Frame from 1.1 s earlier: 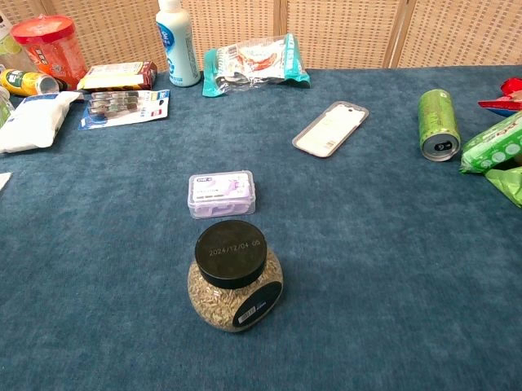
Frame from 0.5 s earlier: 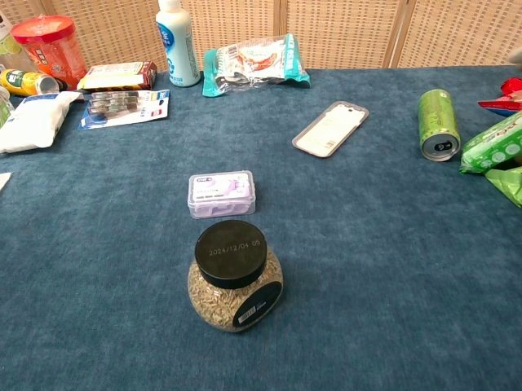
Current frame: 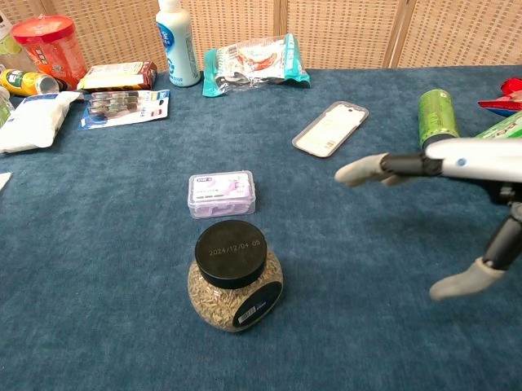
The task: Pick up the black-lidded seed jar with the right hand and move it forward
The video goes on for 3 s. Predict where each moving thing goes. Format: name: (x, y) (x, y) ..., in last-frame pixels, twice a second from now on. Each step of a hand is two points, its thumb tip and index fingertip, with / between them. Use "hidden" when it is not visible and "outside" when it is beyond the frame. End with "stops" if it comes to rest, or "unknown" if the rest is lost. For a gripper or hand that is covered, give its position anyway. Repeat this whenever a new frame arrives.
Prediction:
black-lidded seed jar: (235, 276) (235, 276) (230, 280) (220, 288) (233, 260) (276, 141) (298, 39)
five-fingered robot hand: (433, 293)/(337, 177) (358, 310)/(271, 201) (292, 334)/(211, 222) (248, 327)/(177, 217) (253, 284)/(218, 208) (293, 162)/(268, 93) (313, 52)/(290, 0)

